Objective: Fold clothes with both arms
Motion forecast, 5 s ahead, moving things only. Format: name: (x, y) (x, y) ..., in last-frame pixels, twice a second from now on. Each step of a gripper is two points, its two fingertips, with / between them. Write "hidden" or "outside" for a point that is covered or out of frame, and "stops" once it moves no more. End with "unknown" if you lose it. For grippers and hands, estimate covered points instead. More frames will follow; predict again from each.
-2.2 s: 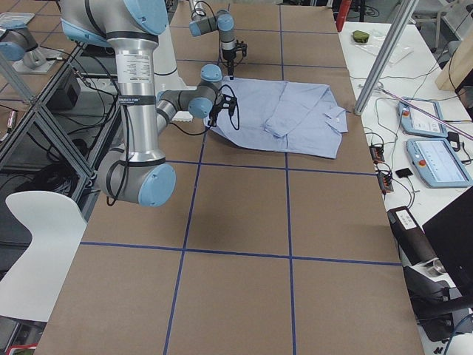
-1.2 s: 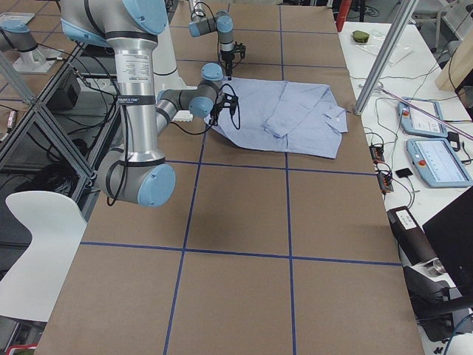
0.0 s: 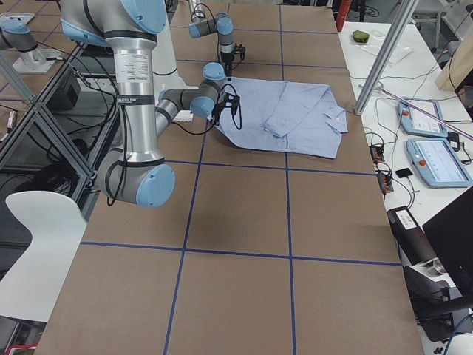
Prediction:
light blue shirt: (279, 116) (279, 116) (279, 116) (278, 115) (274, 111) (269, 107) stops
robot's left gripper: (230, 77)/(229, 81) (229, 78)/(229, 80) (229, 78)/(229, 80) (229, 77)/(229, 78) (224, 67)/(224, 67) (218, 60)/(218, 60) stops
robot's right gripper: (217, 125)/(217, 125) (217, 125)/(217, 125) (217, 125)/(217, 125) (217, 125)/(217, 125) (216, 121)/(216, 121) (217, 117)/(217, 117) (218, 118)/(218, 118) (220, 119)/(219, 119) (221, 120)/(221, 120) (221, 119)/(221, 119) (221, 114)/(221, 114)

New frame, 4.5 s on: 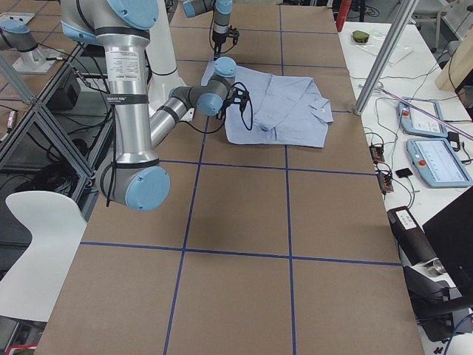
robot's left gripper: (215, 61)/(215, 61) (215, 58)/(215, 58) (215, 55)/(215, 55) (218, 55)/(218, 55) (219, 54)/(219, 54) (220, 56)/(220, 56) (220, 55)/(220, 55) (222, 54)/(222, 54) stops
robot's right gripper: (221, 118)/(221, 119) (221, 113)/(221, 113) (220, 109)/(220, 109) (221, 108)/(221, 108) (222, 107)/(222, 107) (222, 107)/(222, 107) (223, 108)/(223, 109) (225, 110)/(225, 111) (227, 112)/(226, 112) stops

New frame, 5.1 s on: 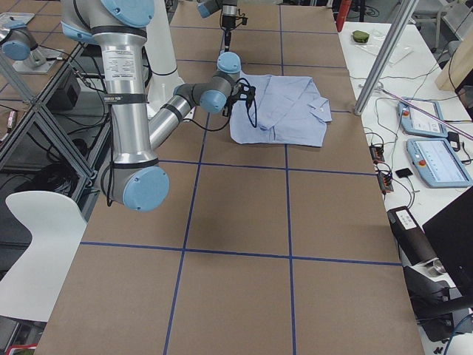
light blue shirt: (273, 106) (271, 105) (269, 103) (265, 102) (259, 101) (254, 100) (256, 101) (265, 103) (271, 104) (275, 104) (278, 104)
robot's left gripper: (226, 54)/(226, 54) (226, 54)/(226, 54) (221, 50)/(221, 50) (215, 44)/(215, 44) (208, 41)/(208, 41) (206, 41)/(206, 41) (210, 44)/(210, 44) (232, 48)/(232, 48) (260, 48)/(260, 48) (275, 51)/(275, 51) (286, 56)/(286, 56)
robot's right gripper: (229, 114)/(229, 115) (229, 113)/(229, 113) (224, 107)/(224, 108) (212, 106)/(212, 106) (201, 106)/(201, 107) (201, 106)/(201, 106) (216, 106)/(216, 107) (244, 106)/(244, 107) (269, 109)/(269, 109) (284, 118)/(284, 118) (297, 120)/(297, 120)

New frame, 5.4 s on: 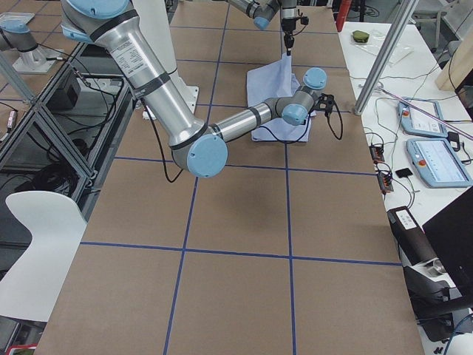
robot's right gripper: (301, 120)/(301, 121) (301, 124)/(301, 124) (303, 121)/(303, 121) (303, 120)/(302, 128) (287, 121)/(285, 137) (268, 126)/(267, 143) (259, 129)/(258, 144) (257, 132)/(256, 141) (258, 134)/(257, 134) (259, 134)/(259, 137) (261, 130)/(260, 141)

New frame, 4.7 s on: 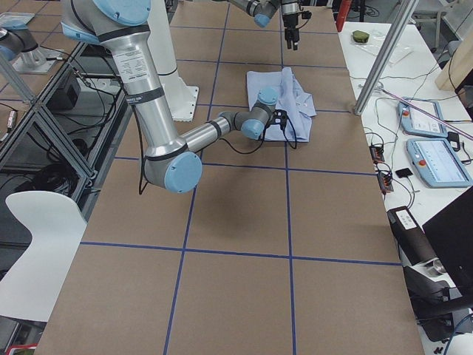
light blue shirt: (279, 106) (279, 106) (279, 106) (279, 106) (279, 106) (279, 106) (279, 106) (278, 107) (276, 109) (271, 112) (256, 121)
robot's right gripper: (260, 133)/(260, 138) (262, 130)/(261, 141) (264, 132)/(264, 140) (266, 132)/(265, 139) (266, 133)/(265, 138) (265, 134)/(264, 140) (265, 134)/(264, 140) (264, 135)/(264, 135) (256, 130)/(256, 130) (239, 129)/(239, 129) (217, 132)/(217, 132)

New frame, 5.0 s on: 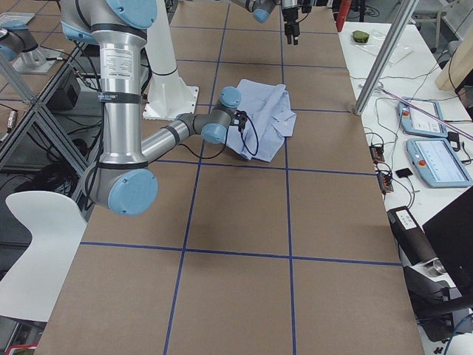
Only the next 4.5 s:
light blue shirt: (258, 120) (238, 128) (234, 129) stops
robot's left gripper: (289, 45)/(295, 46) (289, 45)/(294, 45) (285, 44)/(290, 45) (265, 54)/(270, 55) (243, 74)/(250, 77) (233, 83)/(240, 89) (231, 85)/(237, 91) (228, 86)/(233, 92) stops
robot's right gripper: (219, 131)/(219, 131) (189, 136)/(189, 136) (185, 129)/(181, 137) (218, 110)/(211, 127) (242, 100)/(235, 119) (246, 98)/(239, 117) stops

